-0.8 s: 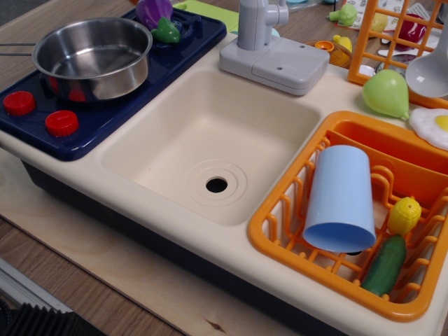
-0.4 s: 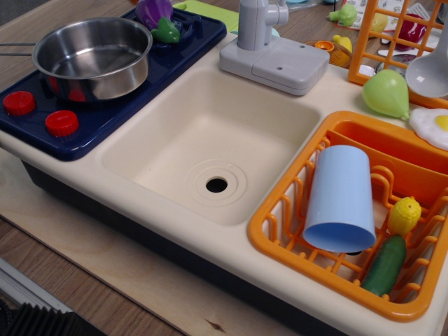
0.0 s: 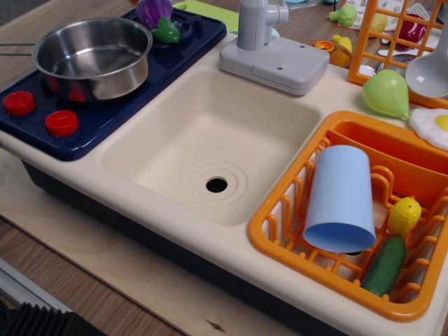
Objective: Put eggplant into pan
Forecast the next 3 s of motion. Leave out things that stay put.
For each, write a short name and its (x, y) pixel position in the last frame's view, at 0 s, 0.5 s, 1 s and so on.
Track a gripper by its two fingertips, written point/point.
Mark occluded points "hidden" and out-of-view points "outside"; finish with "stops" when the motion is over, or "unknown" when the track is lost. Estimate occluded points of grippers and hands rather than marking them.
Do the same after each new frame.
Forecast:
purple toy eggplant: (157, 15) (157, 15) (158, 16) (159, 15) (135, 0) (124, 17) (114, 34)
black robot gripper: outside (121, 13)/(178, 9) (131, 21)/(182, 18) (140, 25)/(180, 21) outside outside outside

